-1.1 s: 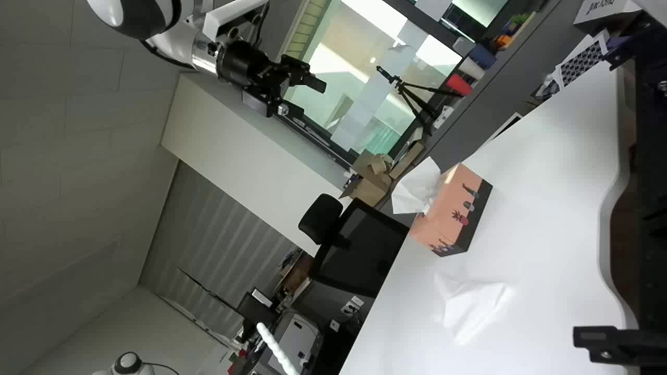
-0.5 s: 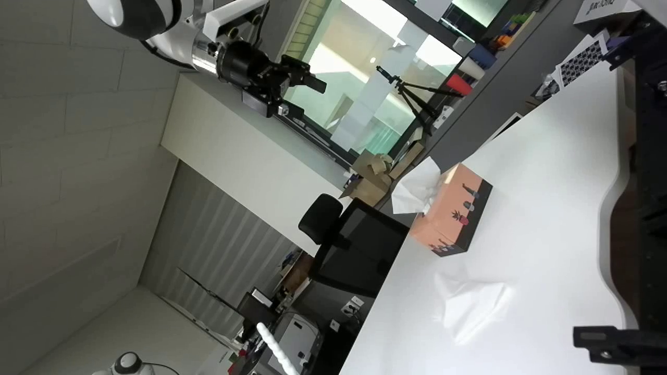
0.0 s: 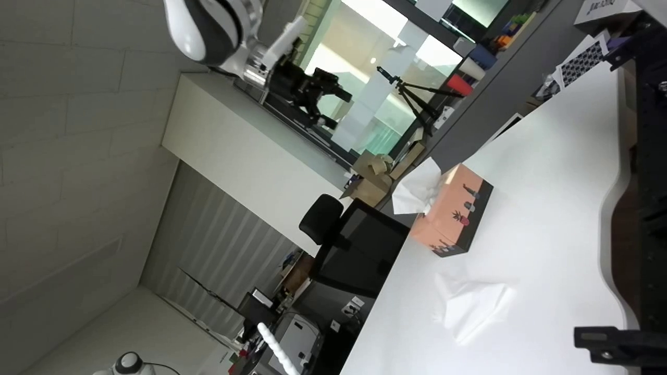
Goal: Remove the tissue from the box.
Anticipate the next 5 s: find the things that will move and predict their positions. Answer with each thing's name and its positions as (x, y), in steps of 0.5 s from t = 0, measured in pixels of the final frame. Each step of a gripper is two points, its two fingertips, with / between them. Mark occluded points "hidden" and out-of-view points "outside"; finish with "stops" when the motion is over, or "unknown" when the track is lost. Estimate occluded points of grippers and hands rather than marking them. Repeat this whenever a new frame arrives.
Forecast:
white tissue: (417, 187) (417, 187) (417, 187) (417, 187) (417, 187) (417, 187) (418, 189) (419, 191) (416, 187) (409, 180) (388, 179)
black robot gripper: (350, 98)/(336, 126) (388, 116)/(385, 132) (391, 127)/(390, 138) (396, 140)/(397, 148) (403, 153)/(405, 159) (410, 166)/(413, 170) (422, 176)/(424, 179) (424, 181)/(426, 183) (413, 176)/(414, 178) (391, 164)/(392, 166) (359, 160)/(360, 162)

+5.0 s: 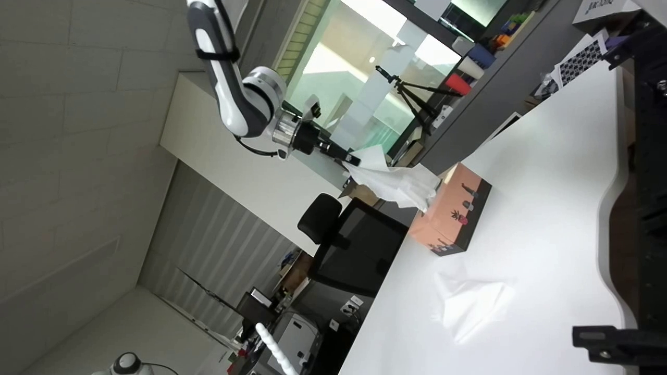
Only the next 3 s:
white tissue: (388, 179) (394, 208) (401, 237) (431, 240) (461, 242) (464, 244) (500, 259)
black robot gripper: (359, 160)/(360, 162) (374, 186)/(374, 189) (390, 213)/(389, 216) (423, 214)/(423, 217) (456, 216)/(457, 219) (441, 210)/(444, 214) (419, 195)/(422, 199)

